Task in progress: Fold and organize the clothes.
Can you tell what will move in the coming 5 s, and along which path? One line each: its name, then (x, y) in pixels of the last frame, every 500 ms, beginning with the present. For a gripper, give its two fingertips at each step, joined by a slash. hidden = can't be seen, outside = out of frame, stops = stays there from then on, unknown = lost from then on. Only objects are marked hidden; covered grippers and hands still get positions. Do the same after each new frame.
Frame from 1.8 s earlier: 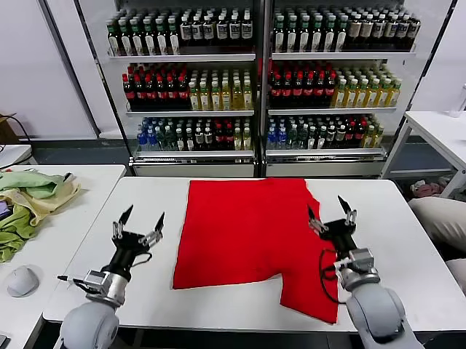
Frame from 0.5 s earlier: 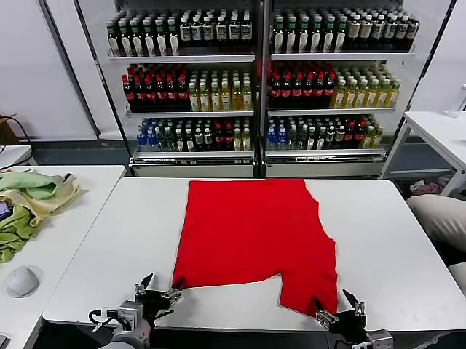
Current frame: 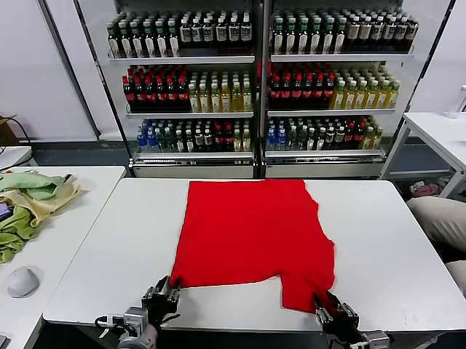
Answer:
red t-shirt: (254, 238) (253, 238) (247, 243) (243, 245) (242, 240) (241, 234) (241, 231) stops
robot's left gripper: (170, 285)/(179, 286) (171, 281)/(173, 281) (156, 293)/(158, 293) (156, 267)/(157, 267) (165, 247)/(167, 248) (171, 239)/(172, 240) (166, 240)/(169, 240) (145, 238)/(163, 240) (146, 255)/(173, 258) (146, 257)/(168, 259) (159, 259)/(164, 260)
robot's right gripper: (321, 299)/(314, 300) (321, 288)/(319, 289) (316, 295)/(313, 296) (315, 261)/(312, 261) (312, 251)/(310, 251) (309, 246)/(307, 246) (308, 245)/(302, 247) (328, 248)/(305, 253) (332, 261)/(303, 266) (320, 267)/(299, 270) (310, 270)/(305, 271)

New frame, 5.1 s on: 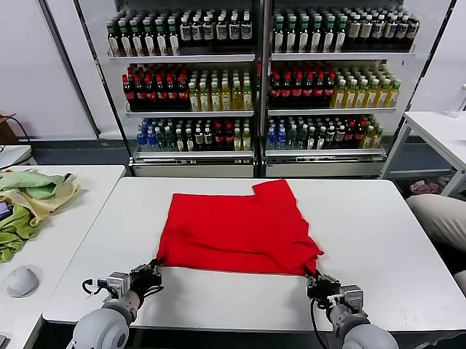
red t-shirt: (239, 231) (238, 248) (236, 254) (235, 257) (235, 257) (235, 257) (235, 257) (234, 257) (232, 257) (229, 259) (228, 265)
robot's left gripper: (159, 261)/(162, 261) (150, 281)/(152, 281) (137, 280)/(149, 283) (133, 245)/(163, 252) (144, 216)/(169, 222) (147, 212)/(169, 217) (145, 211)/(167, 216) (156, 216)/(165, 218) (160, 216)/(161, 216) (158, 218)/(159, 218) (155, 229)/(156, 229)
robot's right gripper: (310, 271)/(307, 271) (313, 286)/(310, 287) (325, 277)/(307, 282) (320, 232)/(291, 237) (302, 195)/(277, 198) (292, 191)/(269, 193) (287, 197)/(266, 197) (280, 200)/(271, 200) (278, 199)/(276, 199) (288, 202)/(286, 202) (294, 221)/(292, 221)

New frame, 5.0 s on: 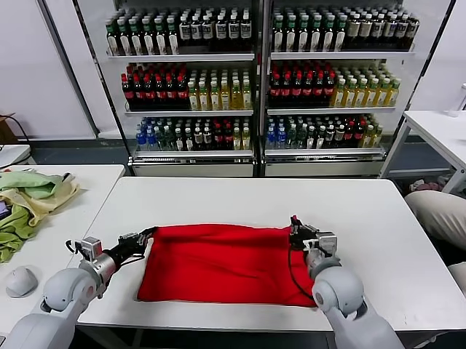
red t-shirt: (228, 265) (227, 269) (227, 270) (227, 271) (229, 271) (230, 271) (230, 271) (231, 271) (229, 272) (224, 270) (149, 265)
robot's left gripper: (155, 229)/(156, 229) (154, 240)/(155, 240) (149, 247)/(150, 248) (149, 250)/(150, 251) (140, 253)/(151, 258) (127, 247)/(155, 249) (137, 257)/(165, 253) (138, 264)/(166, 259) (149, 265)/(161, 263) (147, 257)/(149, 257) (73, 241)/(75, 241)
robot's right gripper: (294, 221)/(292, 221) (298, 237)/(296, 238) (296, 245)/(293, 245) (298, 246)/(295, 246) (308, 243)/(296, 245) (321, 230)/(292, 236) (319, 230)/(289, 237) (319, 233)/(288, 239) (318, 233)/(288, 239) (320, 231)/(288, 237) (319, 226)/(287, 232)

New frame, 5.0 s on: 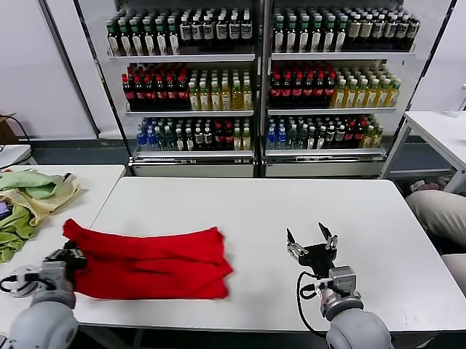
red t-shirt: (149, 265) (161, 264) (174, 263) (176, 263) (175, 264) (172, 265) (165, 265) (135, 261) (120, 255) (172, 249) (169, 240)
robot's left gripper: (73, 241)/(75, 241) (134, 239)/(137, 239) (176, 238)/(179, 238) (177, 232)/(194, 228) (121, 256)/(150, 252) (120, 265)/(143, 262) (132, 264)/(138, 263) (98, 244)/(101, 244) (114, 232)/(116, 231) (200, 238)/(203, 237) (166, 218)/(168, 218)
robot's right gripper: (319, 226)/(287, 232) (322, 228)/(290, 234) (322, 229)/(290, 234) (323, 228)/(291, 233) (323, 228)/(291, 234) (322, 230)/(291, 236) (322, 228)/(291, 234) (324, 223)/(292, 229) (325, 220)/(293, 226) stops

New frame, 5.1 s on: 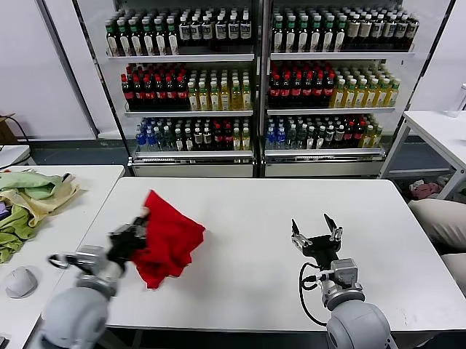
red t-shirt: (166, 238) (160, 239) (154, 239) (149, 240) (156, 241) (163, 242) (171, 242) (180, 239) (193, 238) (224, 244) (255, 249)
robot's left gripper: (149, 216)/(151, 216) (69, 198)/(72, 199) (140, 233)/(143, 233) (164, 212)/(168, 211) (177, 199)/(197, 197) (115, 191)/(149, 192) (99, 189)/(134, 193) (97, 190)/(133, 195) (96, 187)/(131, 193) (111, 181)/(146, 188) (121, 174)/(155, 184)
robot's right gripper: (325, 217)/(293, 222) (324, 215)/(292, 220) (327, 218)/(295, 223) (327, 217)/(295, 223) (325, 215)/(294, 220) (268, 215)/(241, 219) (227, 228)/(202, 232) (209, 230)/(198, 232) (229, 217)/(226, 217) (287, 231)/(284, 231) (316, 227)/(302, 230)

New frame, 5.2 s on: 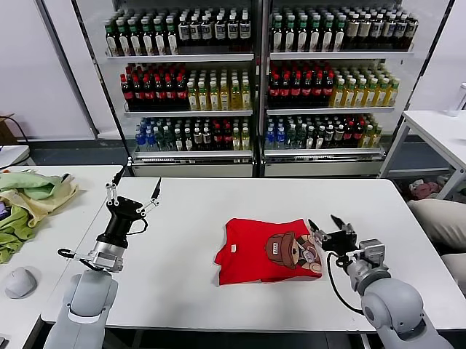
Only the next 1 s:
robot's right gripper: (328, 219)/(308, 223) (353, 200)/(323, 205) (370, 191)/(339, 196)

